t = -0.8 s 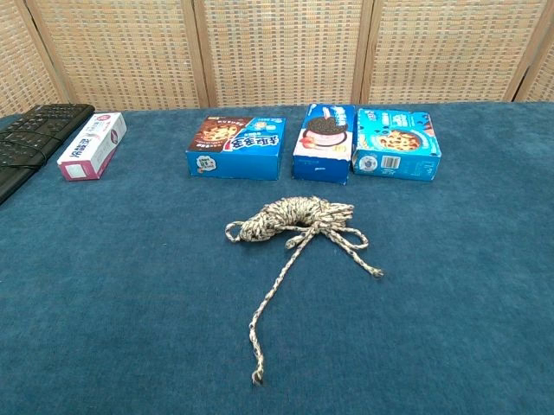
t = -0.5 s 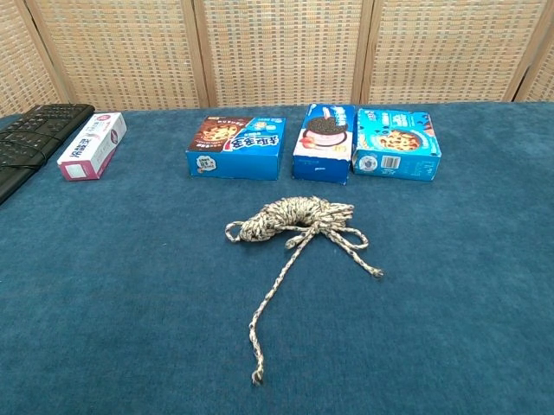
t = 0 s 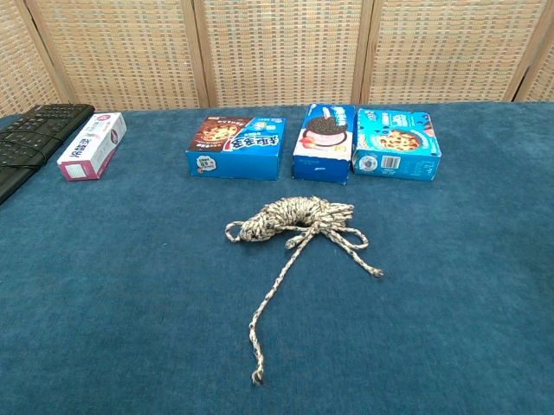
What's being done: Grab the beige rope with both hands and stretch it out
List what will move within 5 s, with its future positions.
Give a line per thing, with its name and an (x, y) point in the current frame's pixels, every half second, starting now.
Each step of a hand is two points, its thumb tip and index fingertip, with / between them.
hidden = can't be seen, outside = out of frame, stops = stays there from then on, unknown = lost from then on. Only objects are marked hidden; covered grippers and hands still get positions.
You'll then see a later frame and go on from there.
left robot hand: outside outside outside outside outside outside outside outside (62, 286)/(119, 225) (168, 298)/(208, 266) (216, 307)/(252, 285)
right robot hand: outside (479, 220)/(434, 176) (409, 254)/(384, 227) (390, 271)/(372, 251) (382, 280)/(370, 265) (379, 277)/(374, 269) (377, 265)/(376, 260) (378, 251)/(376, 246) (378, 242)/(377, 238) stops

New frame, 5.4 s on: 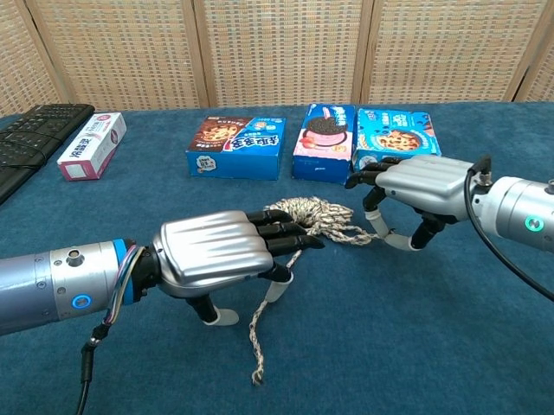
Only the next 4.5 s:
beige rope bundle: (297, 231) (297, 231) (297, 231) (297, 231) (298, 231) (300, 229) (297, 226) (287, 224) stops
left robot hand: (236, 318)/(269, 300) (246, 320)/(273, 306) (251, 321)/(265, 313) (256, 322)/(266, 315) (262, 321)/(269, 317) (255, 307)/(260, 305) (195, 264)/(201, 261) (95, 223)/(101, 218) (41, 213)/(46, 208) (35, 213)/(40, 207)
right robot hand: (385, 239)/(383, 235) (387, 243)/(385, 239) (388, 245)/(386, 241) (389, 246)/(387, 242) (391, 245)/(389, 241) (396, 238)/(395, 234) (416, 223)/(414, 219) (456, 211)/(454, 207) (496, 206)/(493, 202) (510, 207)/(507, 202)

